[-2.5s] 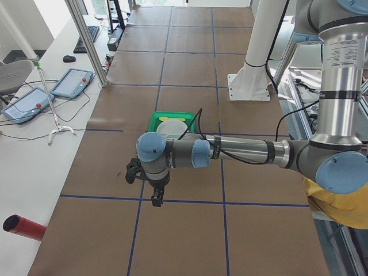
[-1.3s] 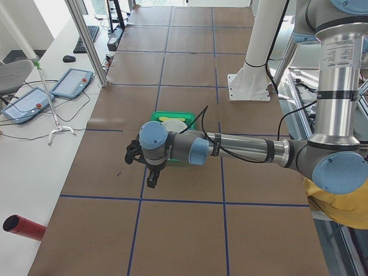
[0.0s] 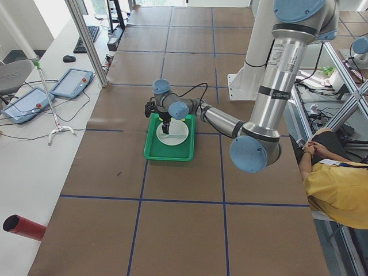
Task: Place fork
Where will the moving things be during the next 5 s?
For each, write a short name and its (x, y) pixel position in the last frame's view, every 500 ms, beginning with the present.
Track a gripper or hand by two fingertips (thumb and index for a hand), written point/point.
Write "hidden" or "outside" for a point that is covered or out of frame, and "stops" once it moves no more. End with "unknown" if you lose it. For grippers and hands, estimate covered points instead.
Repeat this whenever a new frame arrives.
pale plastic fork: (172, 136) (172, 136) (172, 136) (172, 136) (172, 136) (172, 136) (173, 135) (173, 140) (171, 144) (170, 148) (168, 151)
black robot gripper: (165, 135)/(166, 132) (167, 137)/(167, 135) (168, 139)/(169, 137) (169, 139)/(169, 137) (169, 140)/(170, 137) (170, 137)/(170, 136) (170, 136)/(170, 135) (170, 141)/(170, 140) (169, 146)/(169, 144) (167, 150)/(167, 148) (164, 152)/(164, 150)
human hand on the right: (314, 147)/(310, 143) (314, 147)/(310, 143) (314, 147)/(310, 143) (314, 147)/(310, 143) (315, 147)/(311, 143) (315, 147)/(311, 143) (325, 145)/(322, 140) (356, 138)/(355, 129) (367, 137)/(367, 127) stops

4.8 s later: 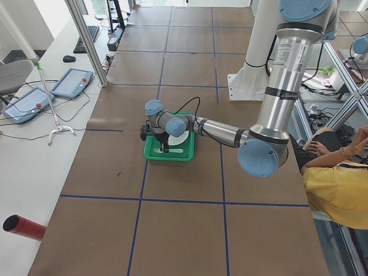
black robot gripper: (166, 152)/(166, 151) (161, 152)/(162, 150) (156, 152)/(157, 150) (146, 180)/(147, 177) (135, 208)/(137, 205) (136, 213)/(138, 209) (139, 211)/(141, 207) (141, 209)/(143, 206) (143, 210)/(145, 206) stops

